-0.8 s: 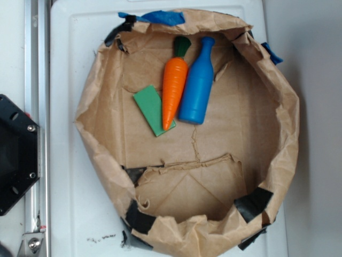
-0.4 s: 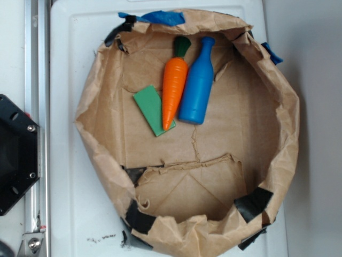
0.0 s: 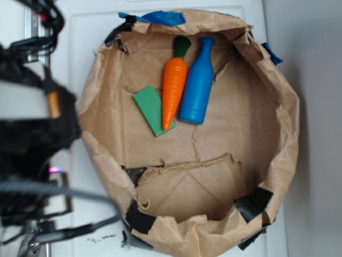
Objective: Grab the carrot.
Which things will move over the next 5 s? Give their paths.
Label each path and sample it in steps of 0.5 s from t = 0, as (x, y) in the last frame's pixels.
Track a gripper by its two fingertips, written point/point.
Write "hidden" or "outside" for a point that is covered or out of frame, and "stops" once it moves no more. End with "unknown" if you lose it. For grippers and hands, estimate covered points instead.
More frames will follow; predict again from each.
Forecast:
orange toy carrot: (175, 82) hidden hidden (175, 82) (175, 82) (175, 82) (175, 82) (175, 82) (179, 83) (184, 82) (191, 82)
blue plastic bottle: (197, 84) (197, 84) (197, 84) (197, 84) (197, 84) (197, 84) (199, 84) (202, 84) (208, 85) (213, 86) (230, 89)
robot's right gripper: (57, 101)/(68, 179) (118, 86)/(150, 149) (147, 76)/(191, 121) (153, 68)/(196, 110) (154, 67)/(196, 110) (163, 70)/(197, 112) (165, 76)/(195, 118) (162, 76)/(189, 117) (164, 79)/(190, 118) (165, 84)/(190, 122) (170, 91)/(186, 115)

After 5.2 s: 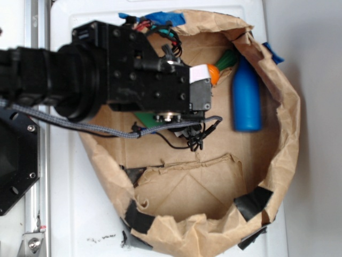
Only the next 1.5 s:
orange toy carrot: (196, 82) (192, 82) (188, 86) (193, 96)
robot's right gripper: (171, 92)/(185, 113) (168, 91)/(182, 112) (162, 99)/(172, 128) (152, 87)/(152, 123)

